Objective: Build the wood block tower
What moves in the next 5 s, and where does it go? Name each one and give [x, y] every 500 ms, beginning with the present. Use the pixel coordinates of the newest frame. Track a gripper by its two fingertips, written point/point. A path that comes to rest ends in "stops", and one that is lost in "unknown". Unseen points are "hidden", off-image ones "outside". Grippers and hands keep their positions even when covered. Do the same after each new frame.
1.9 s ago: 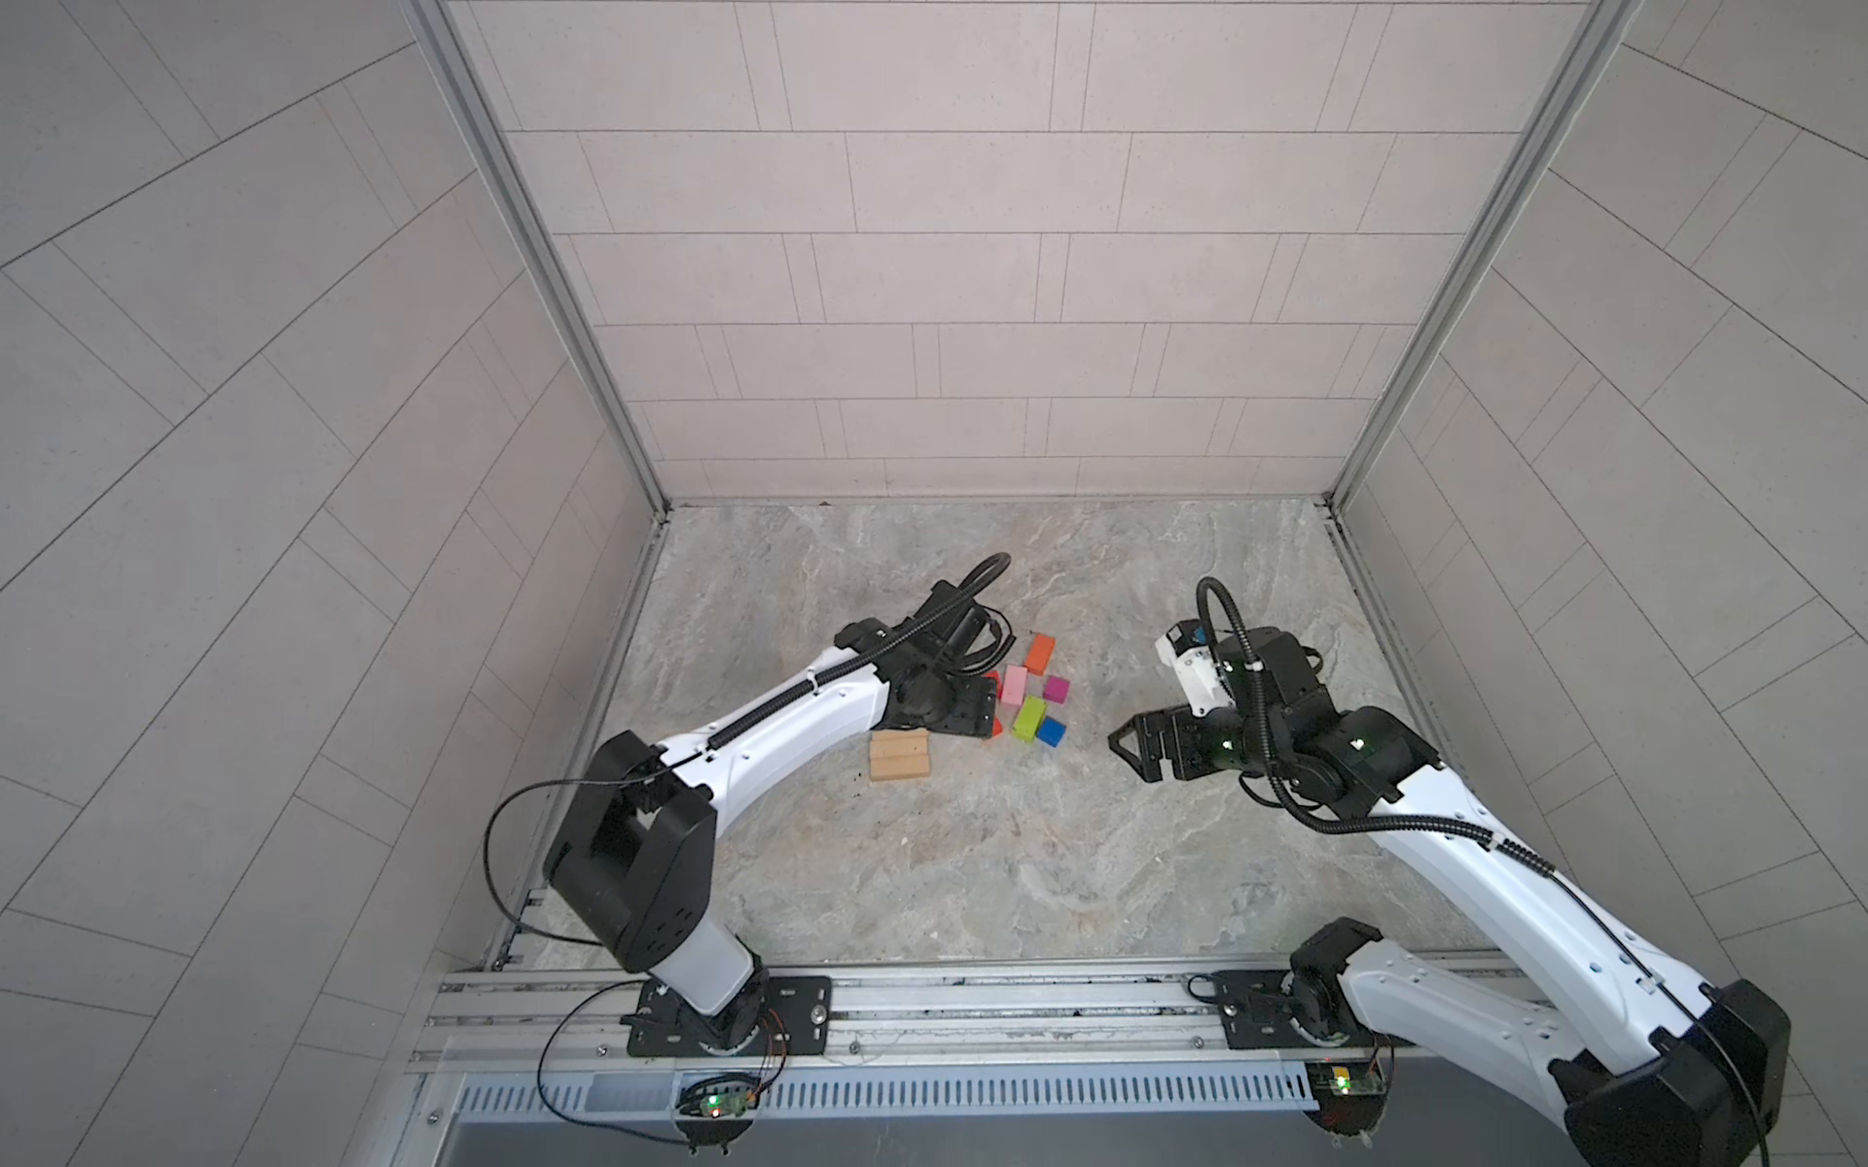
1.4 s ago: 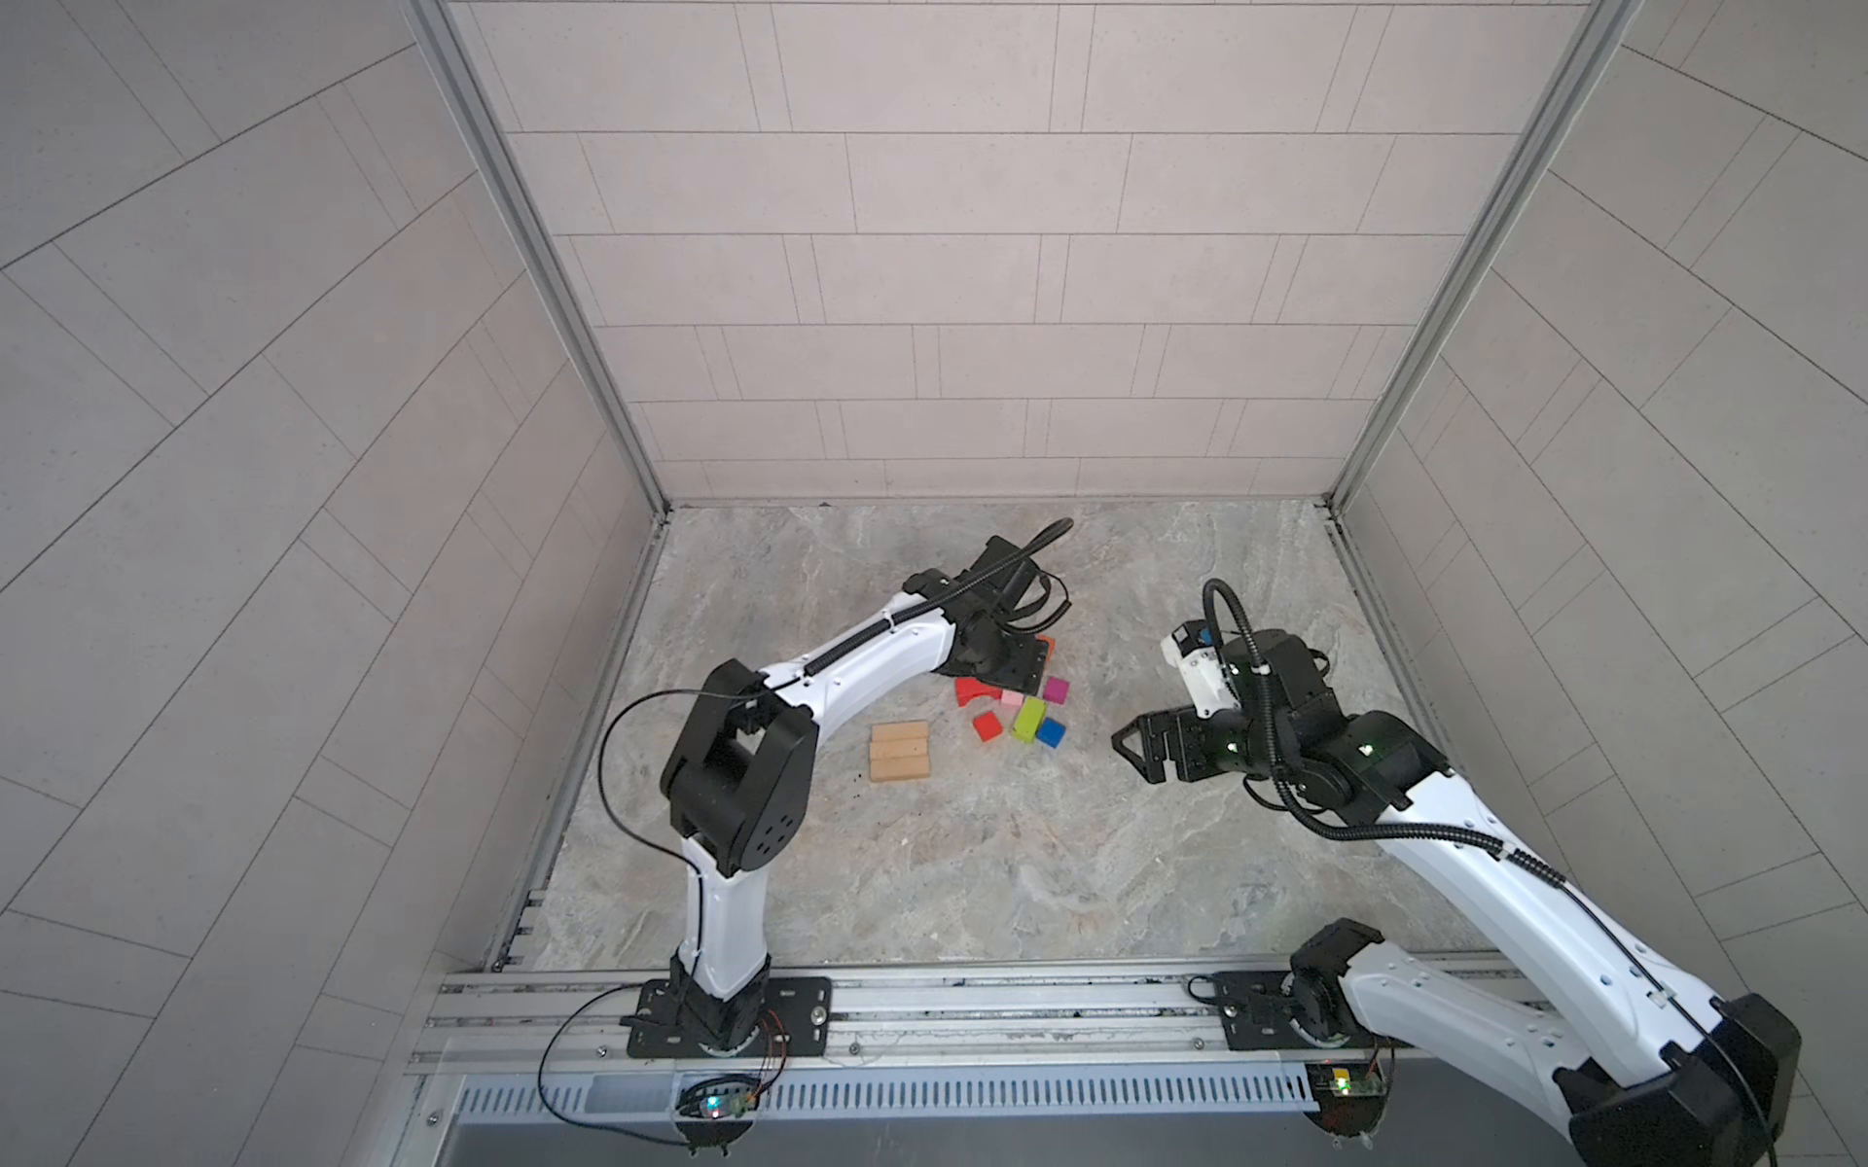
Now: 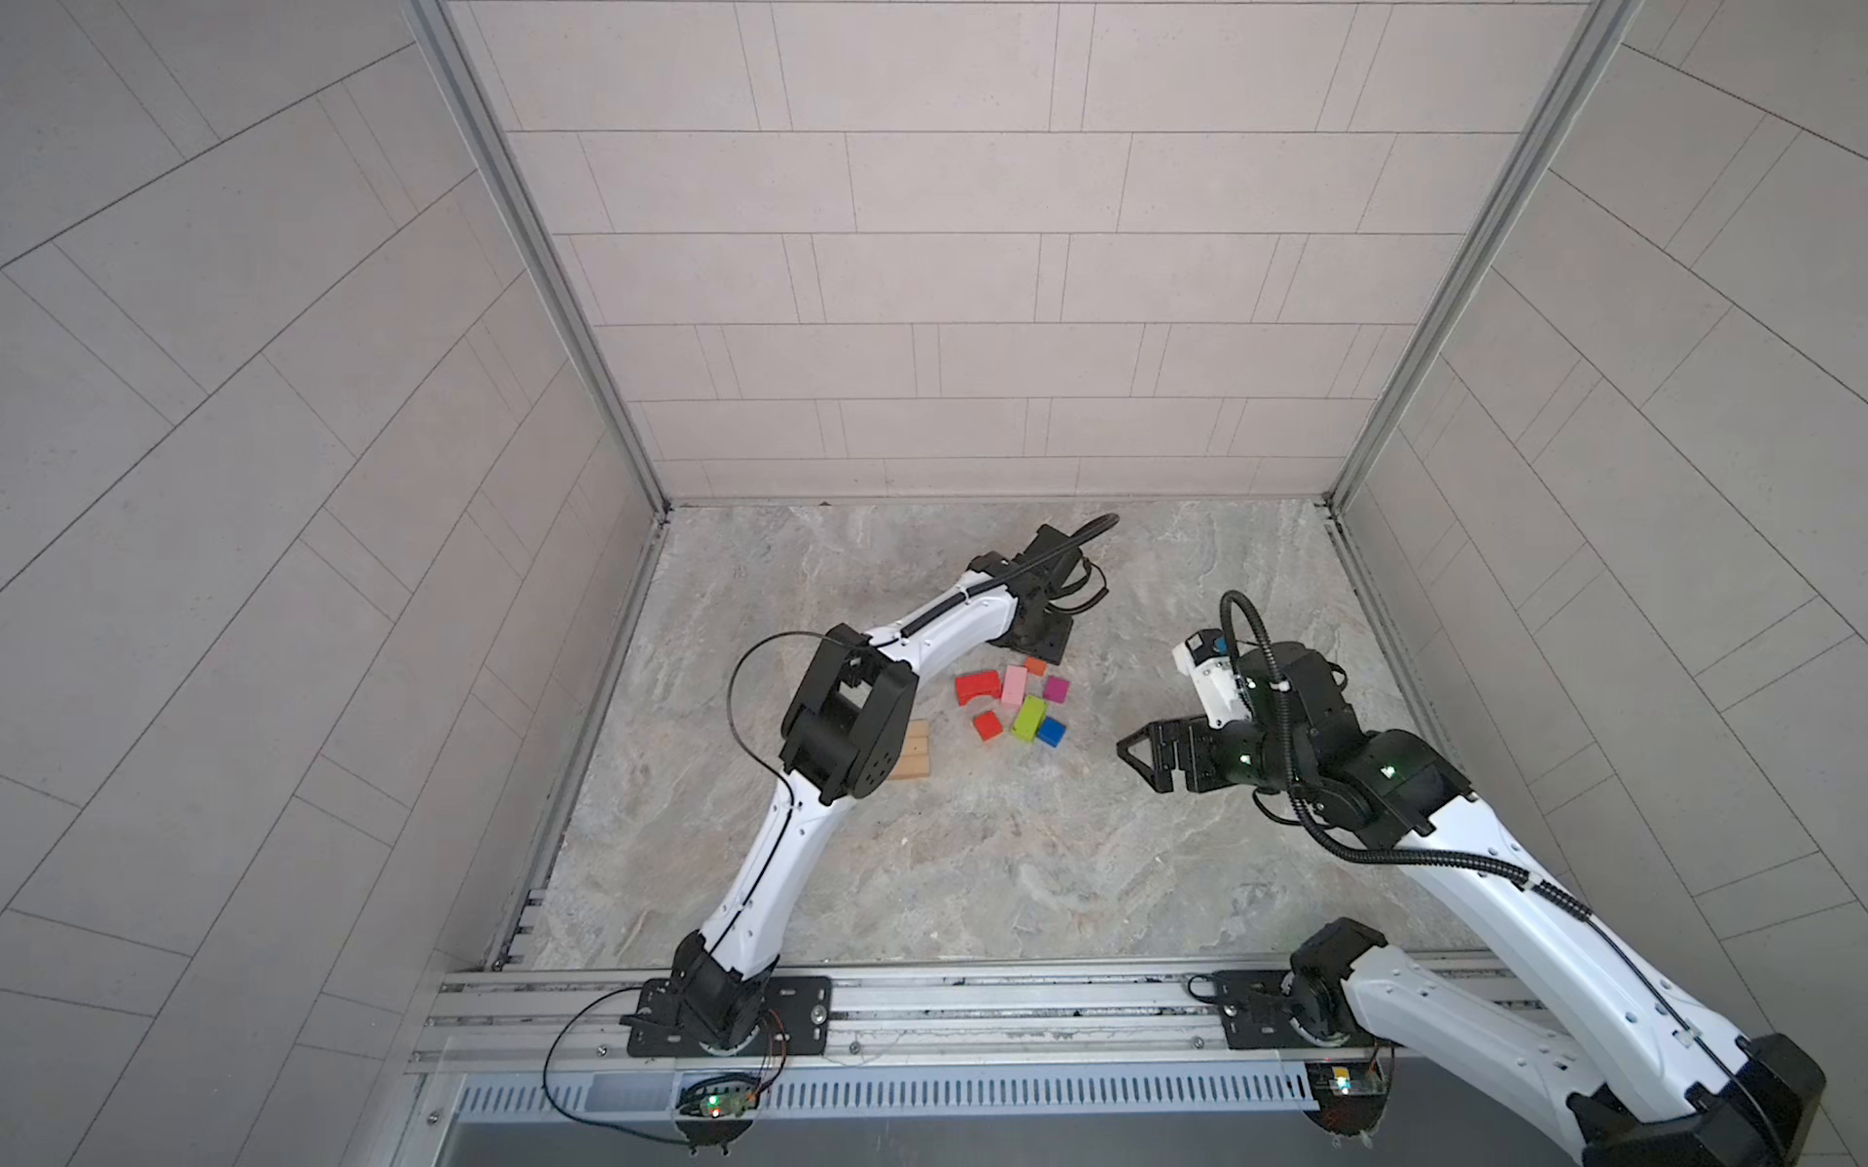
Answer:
orange rectangular block: [1039, 654] [1039, 654] [1039, 654] [1032, 646] [1024, 639] hidden hidden [895, 743] stops
left gripper: [1010, 648]/[1062, 662] [1020, 651]/[1056, 662] [1027, 654]/[1051, 659] [1020, 644]/[1043, 650] [1006, 639]/[1029, 644] [952, 660]/[978, 663] [912, 697]/[938, 698] [880, 740]/[907, 740] stops

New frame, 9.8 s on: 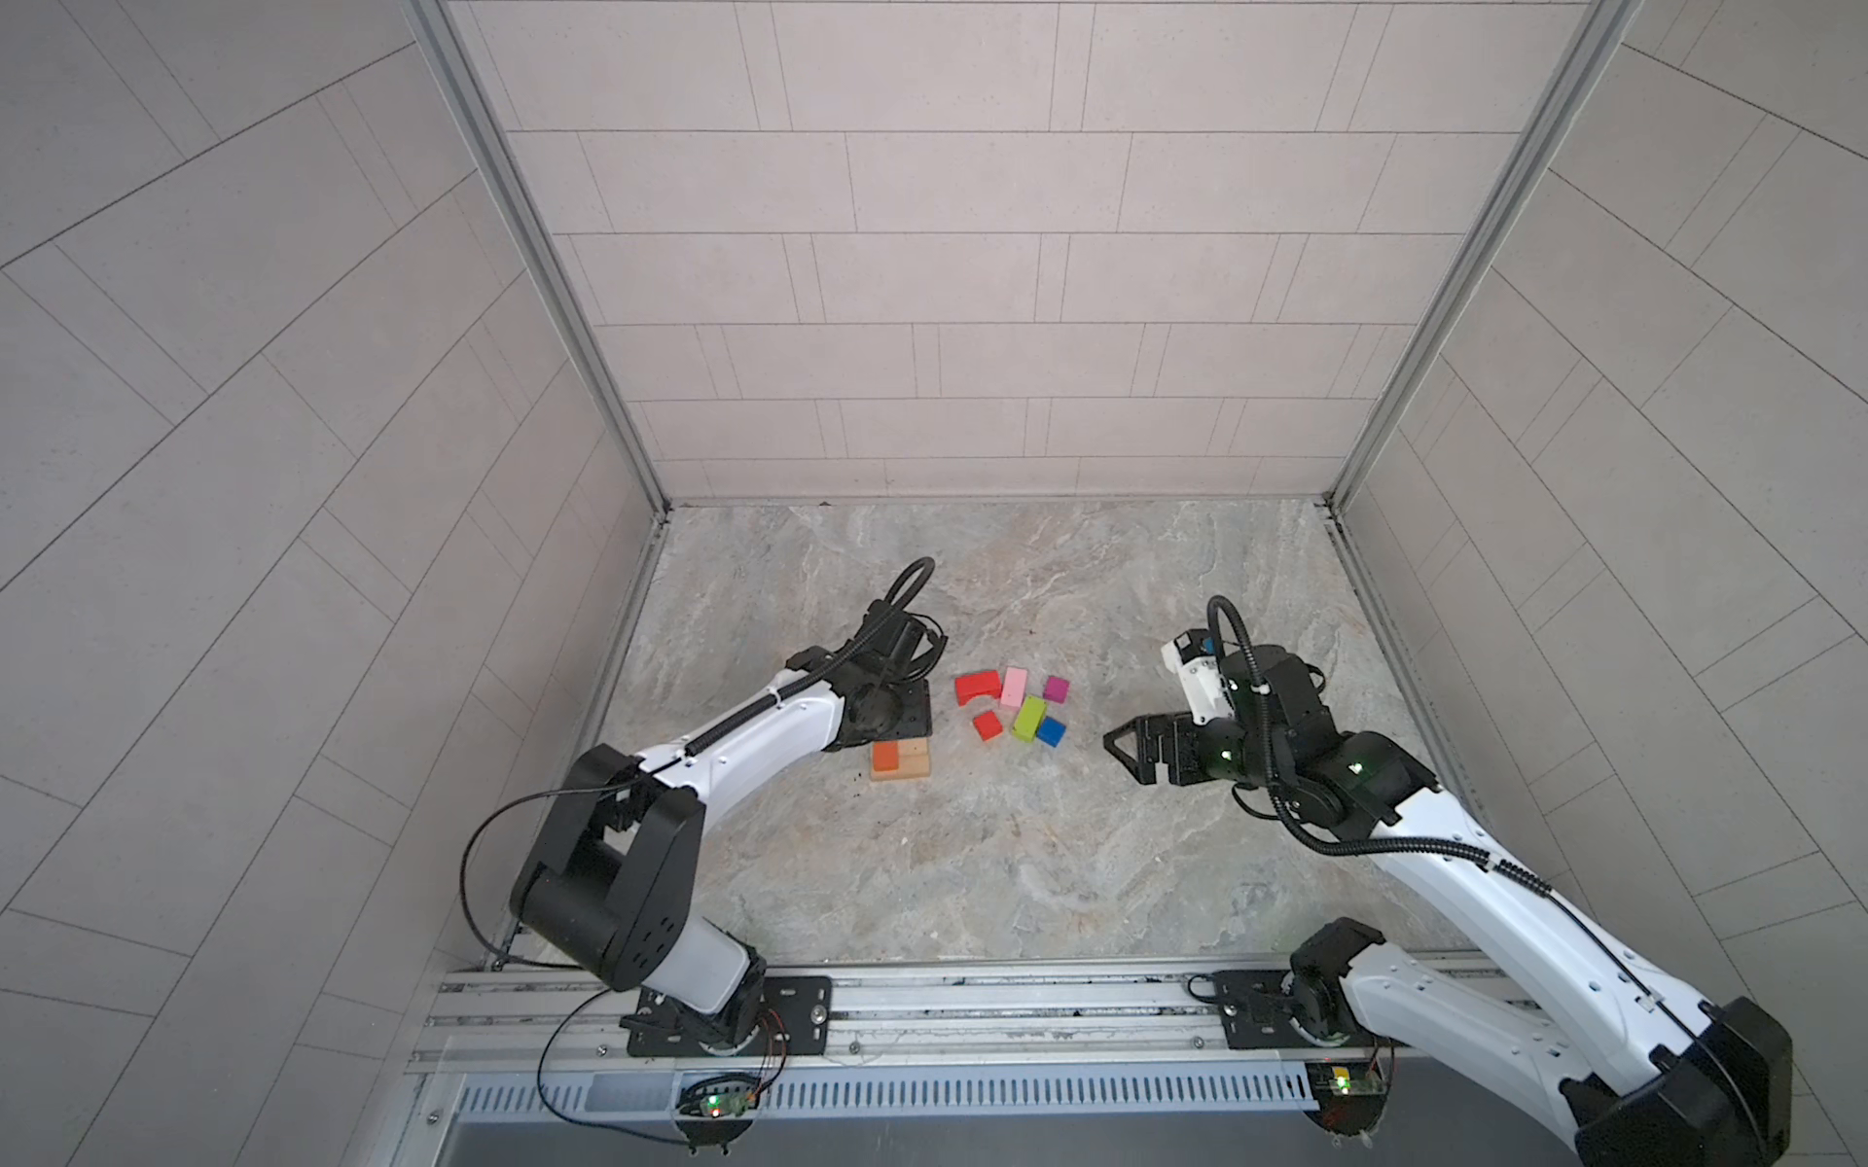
lime green rectangular block: [1027, 718] [1027, 718] [1027, 718] [1027, 718] [1027, 718] [1026, 718] [1025, 718] [1021, 712] [1006, 709] [964, 723] [916, 741]
left gripper: [864, 738]/[916, 732] [928, 703]/[984, 703] [956, 708]/[1008, 712] [984, 712]/[1032, 722] [1000, 715]/[1044, 726] [1004, 715]/[1042, 725] [1009, 715]/[1040, 724] [1006, 710]/[1036, 718] [991, 706]/[1021, 713] [950, 720]/[979, 724] [902, 738]/[931, 738]

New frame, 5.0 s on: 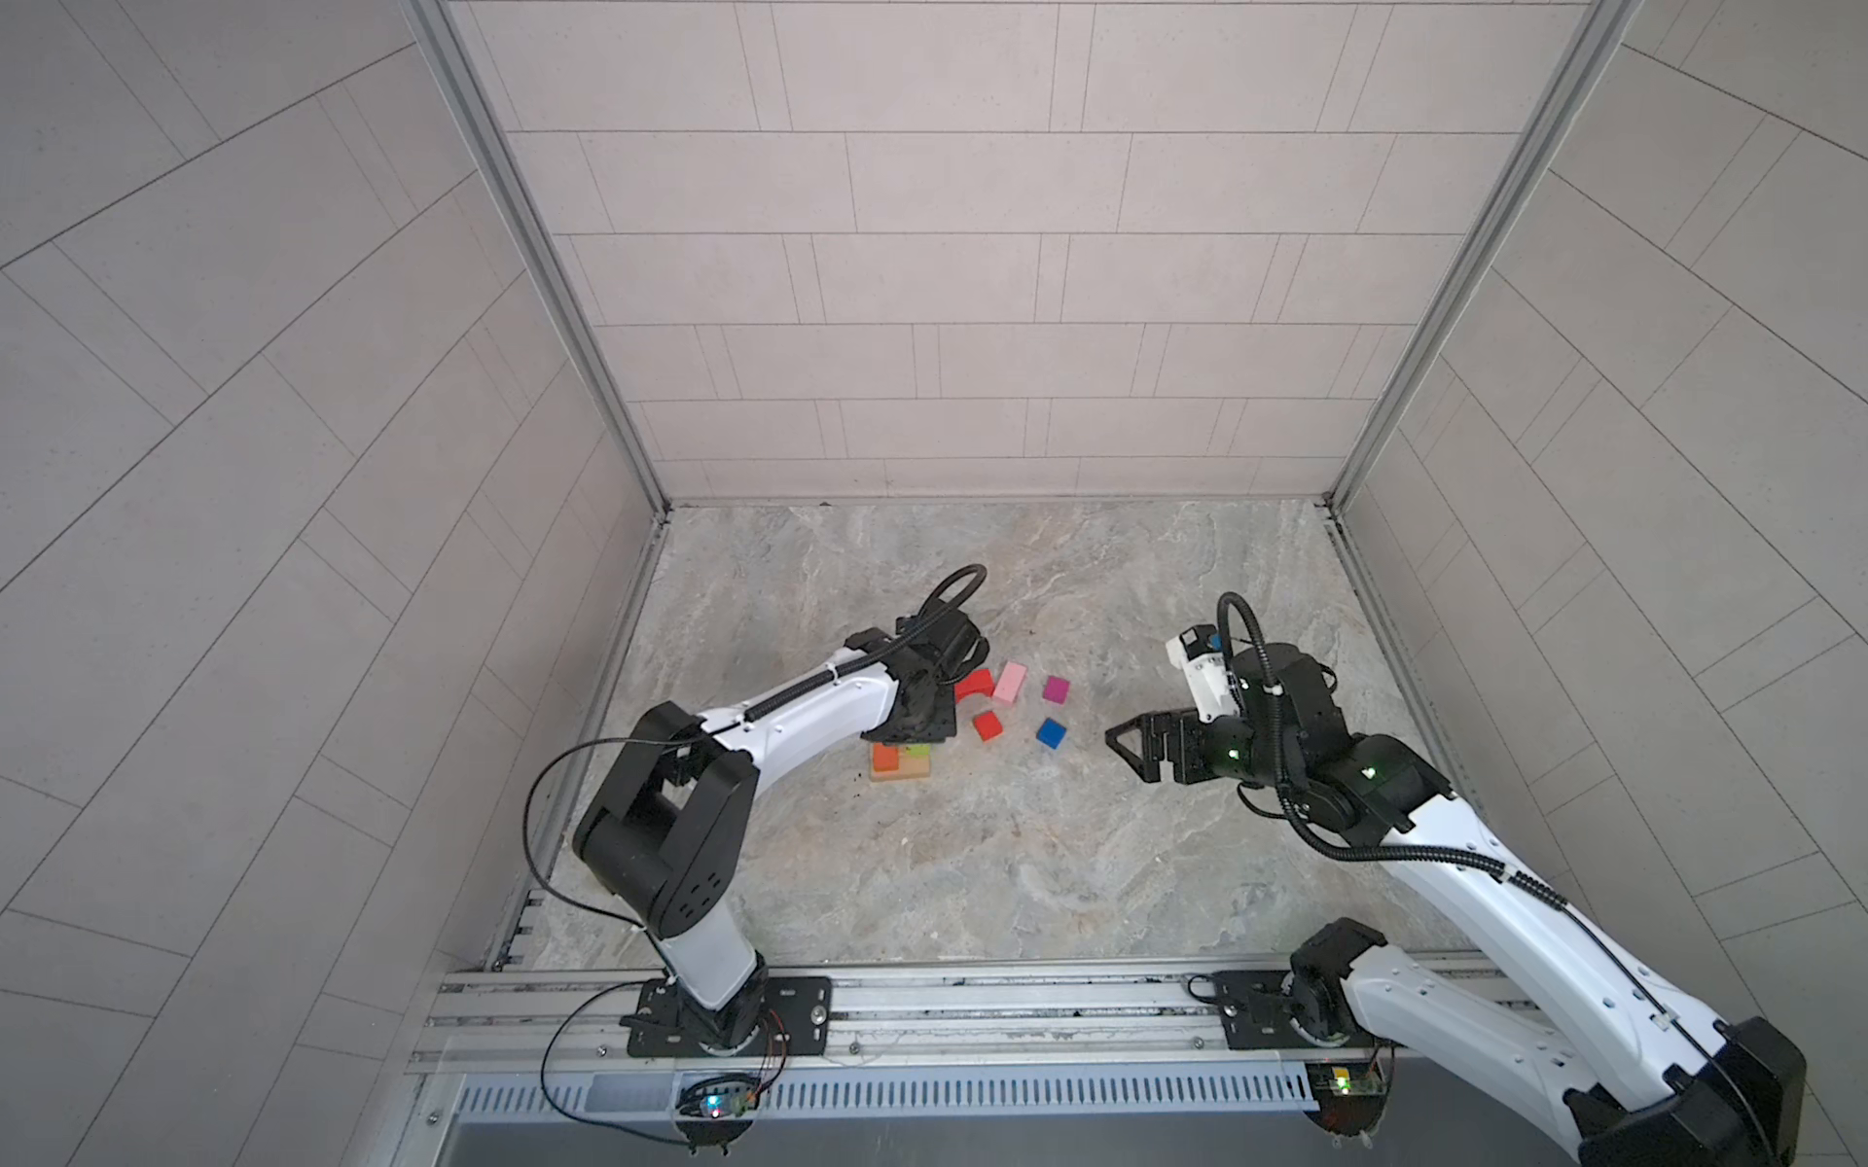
left gripper: [902, 738]/[931, 738] [902, 740]/[931, 740] [902, 742]/[931, 742] [902, 744]/[931, 744] [902, 744]/[931, 744] [902, 744]/[931, 744] [901, 744]/[933, 744] [899, 743]/[937, 743] [892, 729]/[942, 726] [865, 720]/[924, 713] [789, 752]/[867, 732]
right gripper: [1106, 732]/[1112, 741] [1106, 732]/[1112, 741] [1106, 732]/[1112, 741] [1106, 732]/[1112, 741] [1106, 732]/[1112, 741] [1106, 732]/[1112, 741] [1106, 732]/[1112, 741] [1106, 732]/[1112, 741] [1104, 736]/[1110, 745] [1069, 752]/[1075, 761] [998, 738]/[1004, 747]

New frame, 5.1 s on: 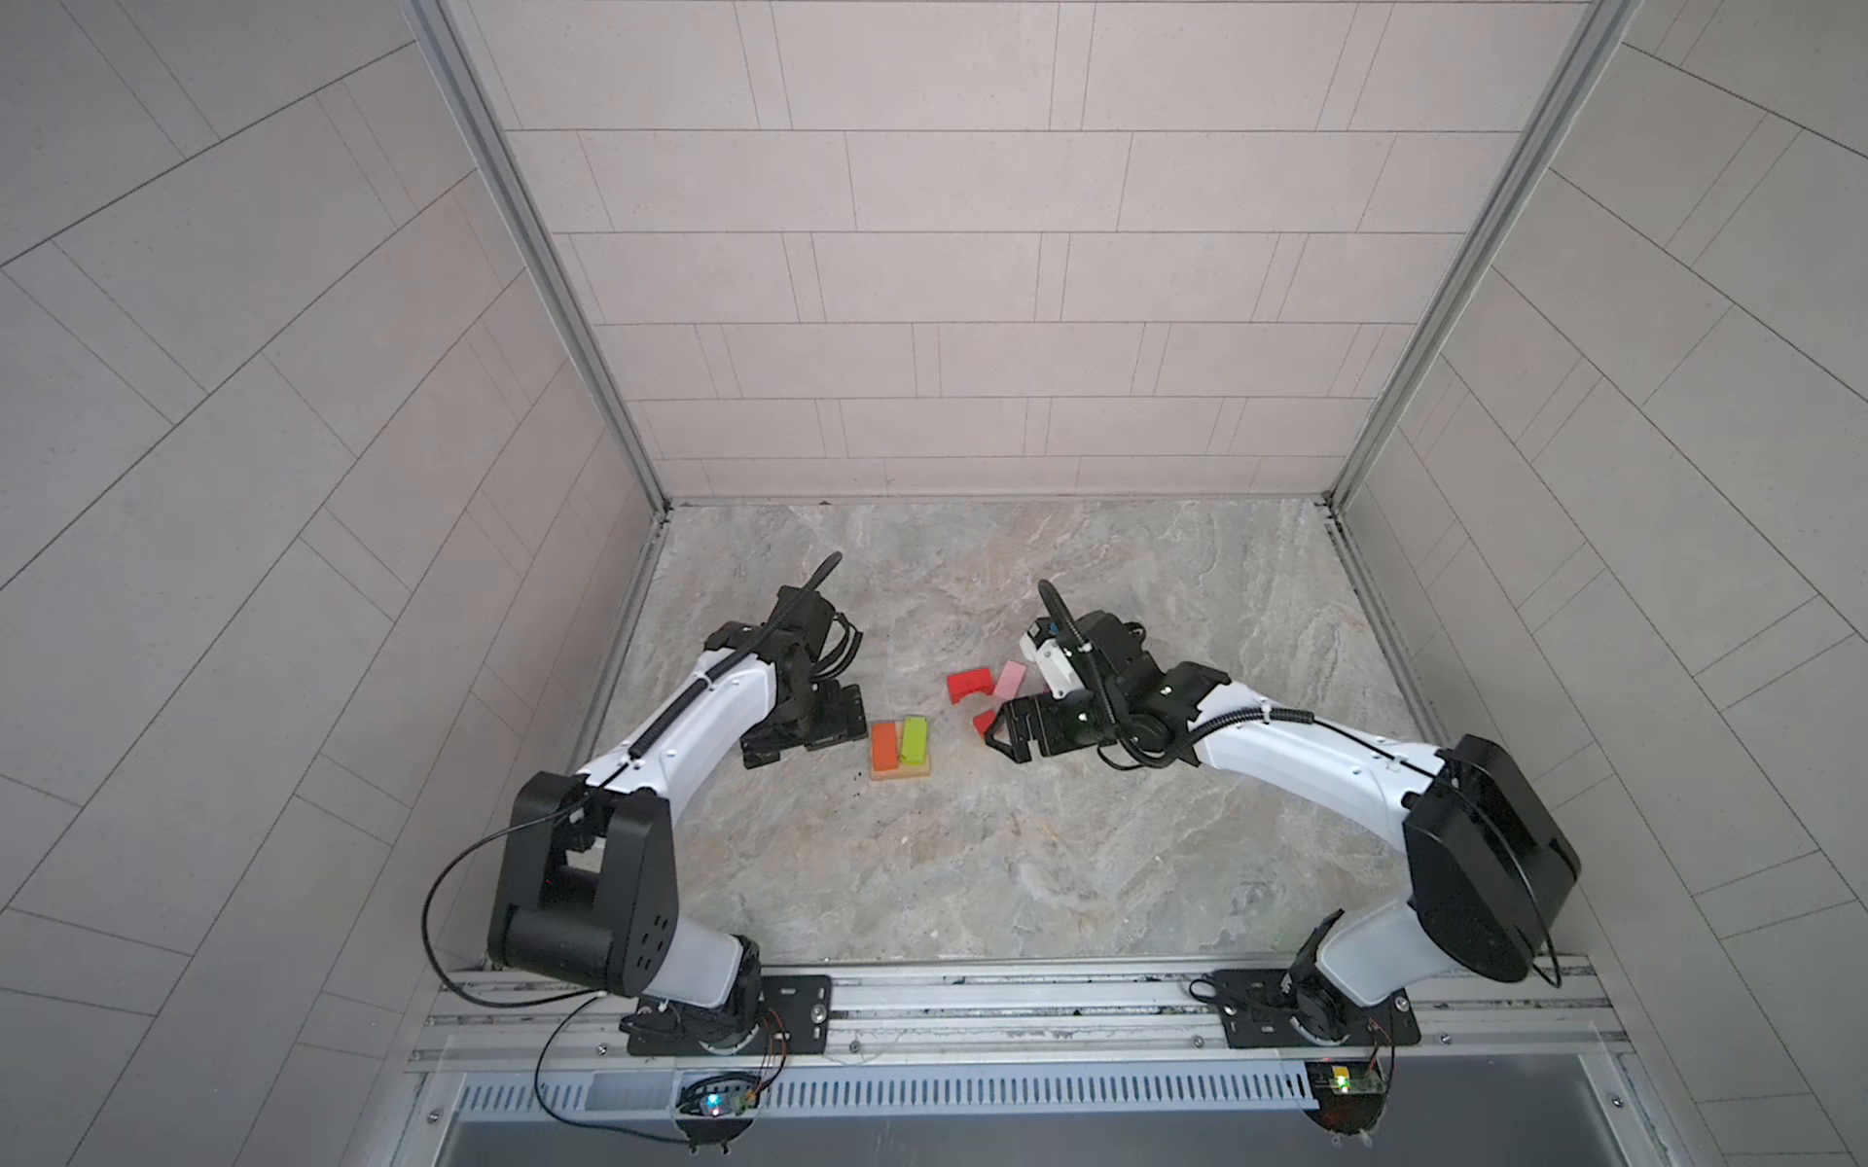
right gripper: [984, 735]/[989, 744] [927, 756]/[933, 765] [921, 754]/[926, 763] [912, 733]/[918, 742] [905, 721]/[911, 729] [896, 715]/[902, 724] stops

